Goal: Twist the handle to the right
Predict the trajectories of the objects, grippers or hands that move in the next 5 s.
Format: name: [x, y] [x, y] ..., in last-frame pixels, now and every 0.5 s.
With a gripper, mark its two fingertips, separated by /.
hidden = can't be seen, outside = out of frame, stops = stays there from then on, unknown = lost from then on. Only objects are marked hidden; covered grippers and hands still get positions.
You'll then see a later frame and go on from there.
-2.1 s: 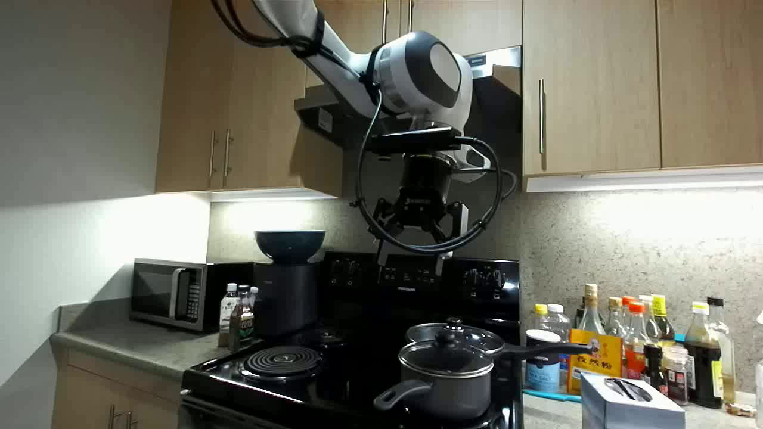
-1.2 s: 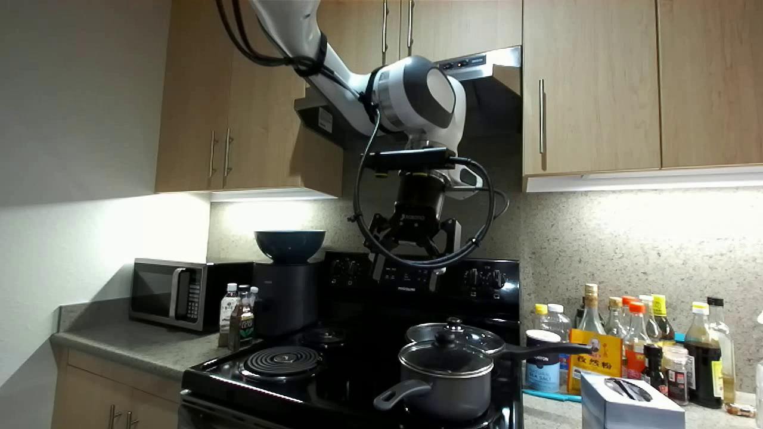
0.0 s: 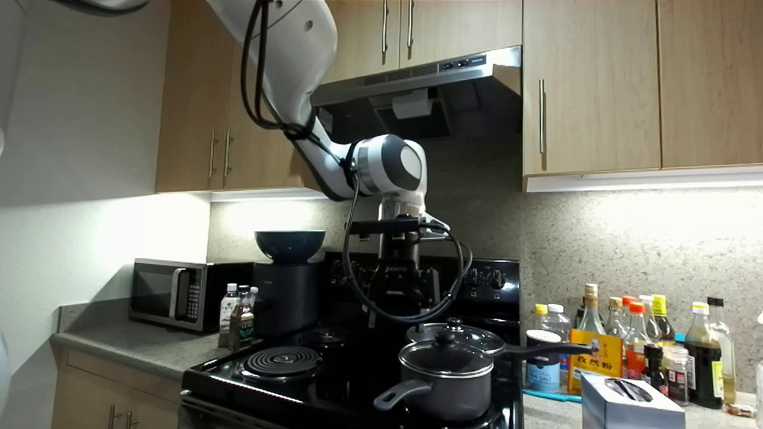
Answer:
gripper: [420, 331]/[374, 327] [410, 336]/[365, 332] [380, 361]/[334, 354] [368, 379]/[319, 369] [369, 388]/[320, 374] [389, 389]/[342, 372] [409, 386]/[363, 365] [390, 353]/[345, 338] [377, 357]/[330, 347] [381, 384]/[333, 373] [395, 398]/[346, 385]

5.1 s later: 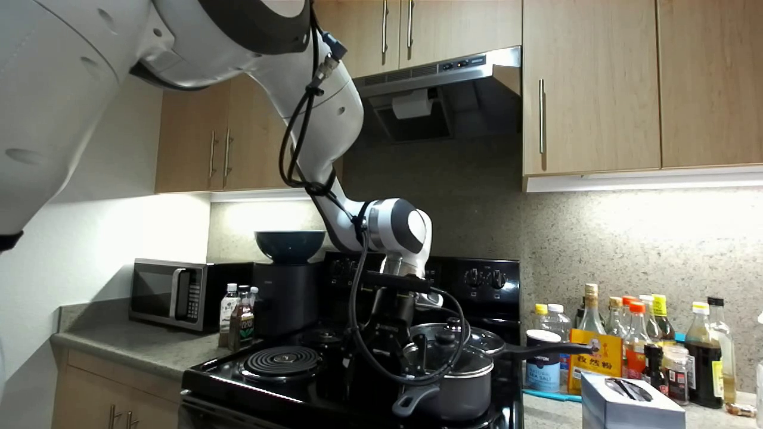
gripper: [400, 399]/[350, 386] [442, 406]/[388, 389] [491, 384]/[437, 373] [489, 382]/[436, 371] [451, 377]/[406, 369] [426, 389]/[385, 375] [427, 409]/[391, 387] [438, 426]/[411, 400] [452, 424]/[432, 397] [481, 415]/[463, 391] [497, 406]/[479, 385]

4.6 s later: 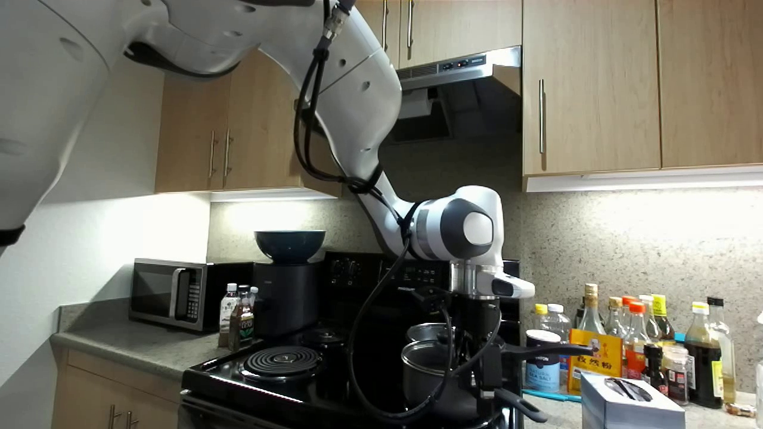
gripper: [484, 413]/[467, 391] [502, 403]/[483, 383] [504, 385]/[482, 368] [450, 388]/[429, 374] [425, 419]/[412, 395] outside/[456, 416] outside/[476, 403] outside/[493, 408] outside/[513, 419] outside/[531, 408] [539, 411]/[534, 386]

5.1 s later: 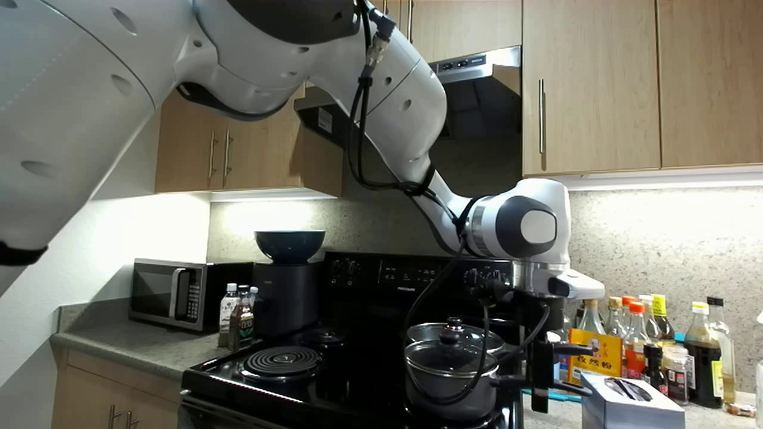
gripper: [540, 410]/[534, 385] [512, 410]/[506, 391] [484, 417]/[491, 401] [497, 414]/[511, 399] [523, 418]/[533, 402] [550, 412]/[545, 394] [561, 401]/[549, 384] [561, 393]/[548, 376] [559, 383]/[546, 367] [526, 345]/[512, 333] [505, 335]/[490, 324]

